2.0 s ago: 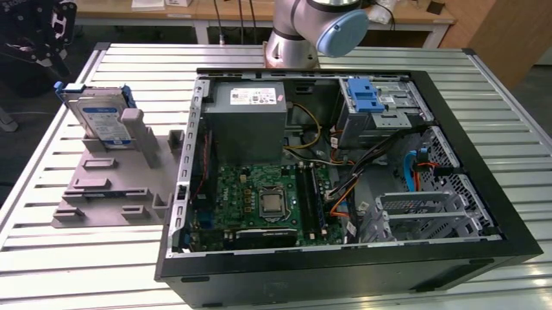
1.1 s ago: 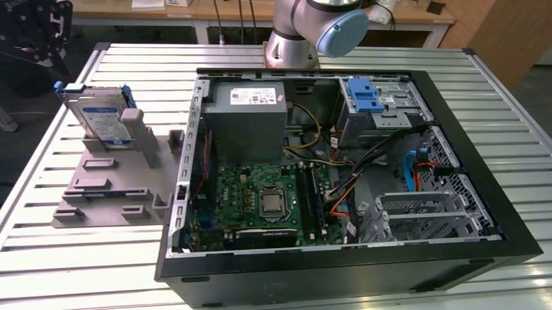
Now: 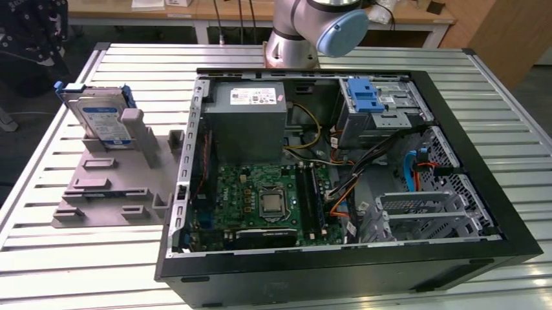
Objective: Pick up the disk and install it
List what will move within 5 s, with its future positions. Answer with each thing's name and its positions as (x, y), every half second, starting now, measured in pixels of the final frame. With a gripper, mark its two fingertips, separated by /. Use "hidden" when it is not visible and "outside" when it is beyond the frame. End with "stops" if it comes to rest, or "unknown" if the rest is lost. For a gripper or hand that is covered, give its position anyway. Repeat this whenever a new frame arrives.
black two-finger gripper: (65, 77)/(67, 56) (63, 81)/(69, 59) (60, 84)/(71, 62) (60, 88)/(73, 66) (61, 93)/(75, 69) (63, 96)/(77, 73) (64, 98)/(78, 75) (65, 100)/(80, 77) (67, 102)/(81, 80) (68, 104)/(82, 82) (70, 106)/(83, 85)

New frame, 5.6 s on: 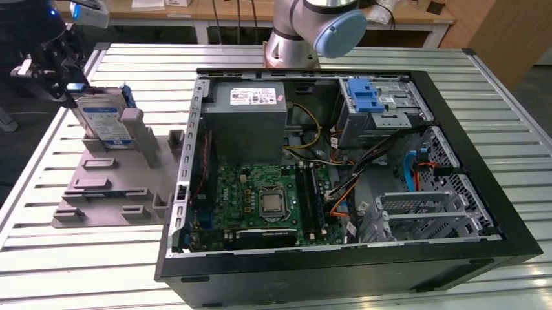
black two-finger gripper: (72, 108)/(85, 88) (74, 110)/(85, 91) (76, 112)/(86, 94) (78, 113)/(86, 97) (79, 113)/(86, 99) (81, 113)/(85, 102) stops

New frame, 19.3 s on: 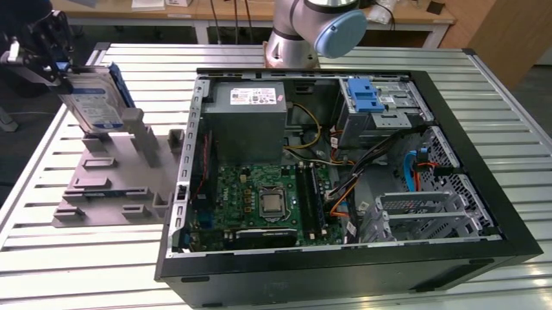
black two-finger gripper: (66, 93)/(70, 84) (66, 92)/(69, 84) (65, 92)/(69, 83) (65, 91)/(68, 82) (64, 90)/(68, 81) (64, 89)/(67, 80) (63, 87)/(67, 79) (62, 86)/(66, 77) stops

